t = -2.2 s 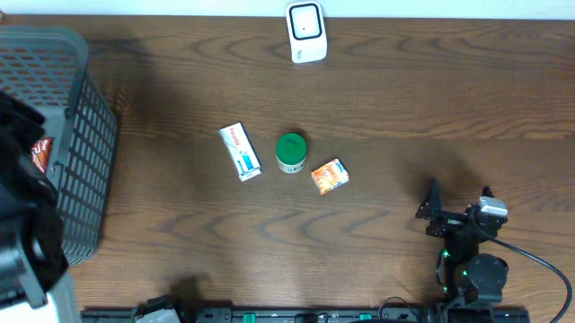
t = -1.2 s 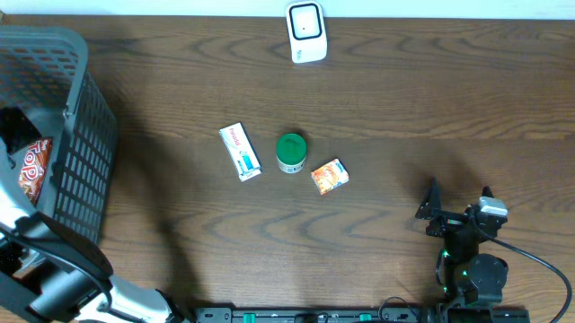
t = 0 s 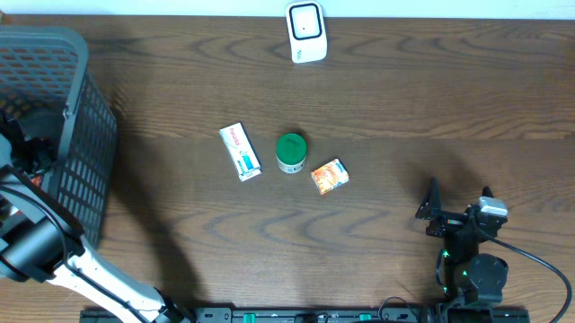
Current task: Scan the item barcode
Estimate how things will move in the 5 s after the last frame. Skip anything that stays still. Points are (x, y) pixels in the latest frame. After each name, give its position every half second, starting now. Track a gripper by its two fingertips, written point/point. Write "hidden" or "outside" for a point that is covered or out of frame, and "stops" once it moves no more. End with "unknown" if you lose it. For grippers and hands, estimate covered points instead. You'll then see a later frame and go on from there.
red candy bar: (34, 170) (37, 171) (45, 170) (49, 170) (49, 170) (49, 170) (49, 170) (49, 170) hidden (56, 83) (264, 113)
robot's left gripper: (19, 181)/(54, 166) (31, 178)/(33, 177) (20, 150)/(21, 149) outside outside/(19, 141) (13, 180)/(48, 159) (29, 190)/(65, 169) (50, 179)/(52, 178) outside (62, 58)/(64, 56) (273, 129)/(274, 129)

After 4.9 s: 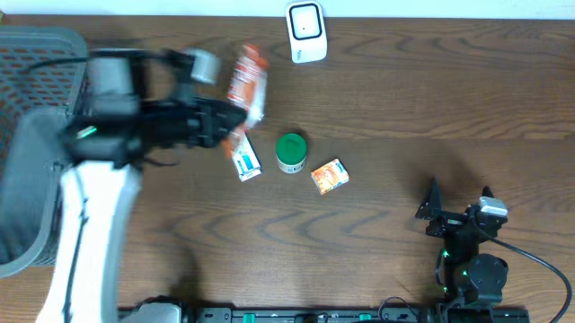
red candy bar: (245, 99) (339, 169) (366, 196) (353, 181) stops
small orange box: (330, 176) (330, 176) hidden hidden hidden (321, 157) stops
robot's left gripper: (247, 116)/(249, 117) (330, 175)/(331, 176) (355, 200)/(356, 201) (330, 171)/(351, 184) (333, 157)/(360, 173) (309, 77)/(352, 101) (98, 10)/(164, 11) (16, 31)/(96, 28) outside/(49, 97) outside/(23, 156) outside/(27, 158)

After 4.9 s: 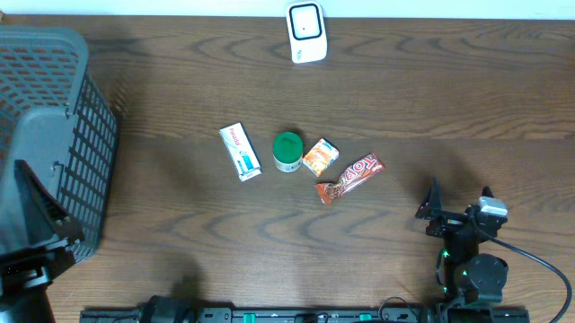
red candy bar: (350, 179) (350, 179) (350, 179) (350, 179) (350, 179) (350, 179) (350, 179) (349, 179) (347, 182) (346, 190) (349, 199)
robot's left gripper: outside/(24, 157) outside outside outside outside (50, 187)/(112, 171) (84, 181)/(140, 169) (100, 191)/(153, 181) (106, 197)/(157, 188) (121, 242)/(167, 240) (121, 242)/(167, 241)
robot's right gripper: (434, 178)/(483, 186) (418, 181)/(465, 182) (418, 183)/(469, 176) (409, 185)/(456, 177) (392, 183)/(433, 172) (395, 185)/(411, 181) (377, 163)/(377, 163) (344, 163)/(344, 163) (342, 179)/(342, 179) (346, 199)/(348, 199) (348, 197)/(383, 203)

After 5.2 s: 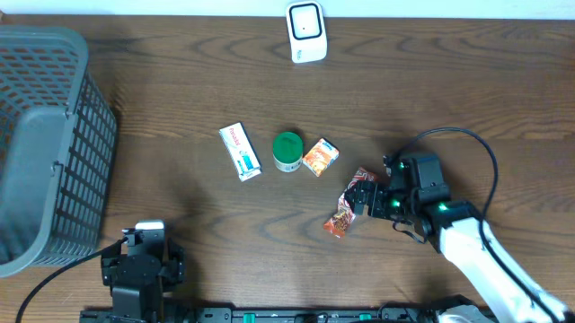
red candy bar: (350, 203) (350, 203) (350, 203) (347, 206) (341, 212) (356, 183) (399, 164) hidden hidden (335, 192) (335, 194)
robot's right gripper: (346, 194)/(381, 200) (349, 173)/(383, 180) (346, 169)/(375, 172) (338, 192)/(358, 199) (340, 216)/(340, 216) (377, 155)/(377, 155) (435, 126)/(435, 126) (388, 131)/(388, 130) (306, 187)/(319, 174) (295, 195)/(298, 194) (317, 178)/(317, 178)

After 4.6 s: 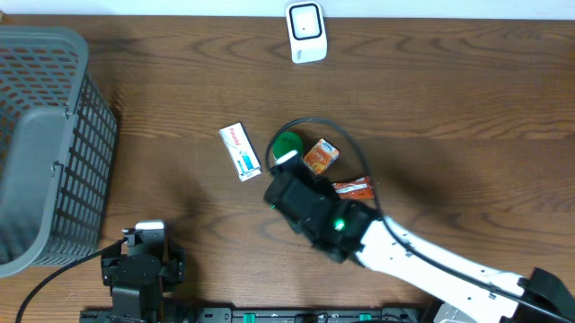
red candy bar: (335, 192) (335, 195) (335, 195) (343, 200) (345, 204) (345, 204) (343, 203) (330, 202) stops
robot's right gripper: (300, 189)/(300, 189) (320, 177)/(320, 177) (318, 184)/(318, 184) (312, 194)/(312, 194) (317, 188)/(317, 188) (344, 200)/(344, 200) (340, 205)/(340, 205) (324, 206)/(324, 206) (324, 203)/(324, 203) (330, 201)/(330, 201) (326, 203)/(331, 203)

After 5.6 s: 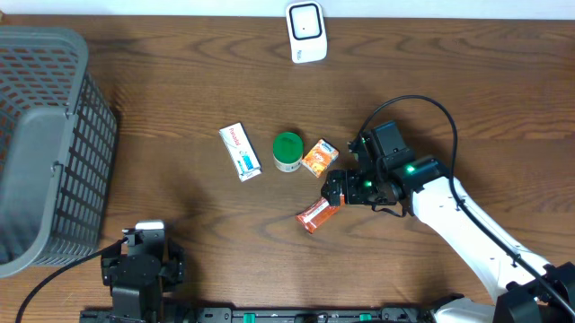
red candy bar: (329, 204) (329, 204) (329, 204) (326, 200) (347, 204) (365, 207) (368, 203) (359, 178) (344, 122) (333, 49) hidden
robot's right gripper: (323, 192)/(361, 192) (340, 196)/(376, 219) (339, 186)/(363, 217) (331, 185)/(339, 197) (343, 198)/(343, 198) (378, 190)/(378, 190) (380, 192)/(380, 192) (366, 171)/(366, 171) (344, 107)/(344, 107) (333, 42)/(333, 42) outside

